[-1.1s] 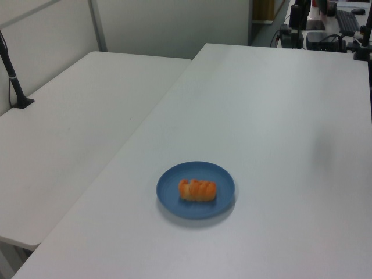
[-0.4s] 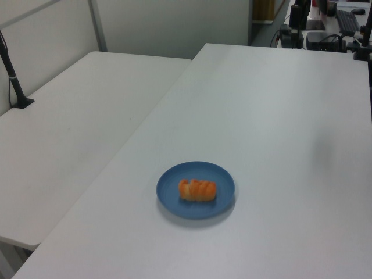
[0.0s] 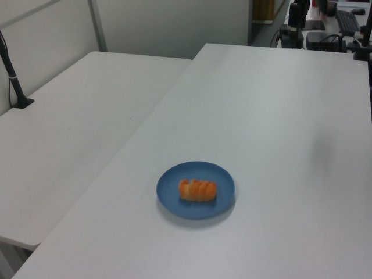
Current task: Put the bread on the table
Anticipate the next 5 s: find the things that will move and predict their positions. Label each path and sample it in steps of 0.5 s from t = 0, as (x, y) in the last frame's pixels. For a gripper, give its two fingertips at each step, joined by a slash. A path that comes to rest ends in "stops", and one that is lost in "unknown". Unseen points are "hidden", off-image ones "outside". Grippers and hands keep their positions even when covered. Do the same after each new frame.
orange-brown bread roll: (198, 190) (198, 190) (198, 190) (198, 190) (198, 190) (198, 190) (198, 190) (196, 189) (196, 176) (204, 140) (221, 122)
gripper: (301, 29)/(293, 39) (289, 40)/(284, 52) (269, 68)/(267, 83) (246, 105)/(246, 123) (217, 140)/(212, 159) (200, 170)/(194, 189) (197, 181)/(191, 200) (192, 188)/(190, 194) (188, 180)/(187, 183) (200, 139)/(199, 141) (215, 123)/(214, 125)

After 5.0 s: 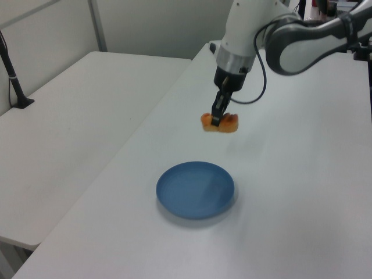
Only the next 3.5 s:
orange-brown bread roll: (220, 123) (260, 103) (296, 117) (306, 132) (304, 140) (308, 148) stops
gripper: (215, 124)/(214, 126) (258, 103)/(257, 105) (294, 120)/(294, 122) (302, 133)/(302, 135) (301, 137)/(300, 142) (309, 132)/(305, 147) (306, 119)/(301, 135) (294, 69)/(288, 82)

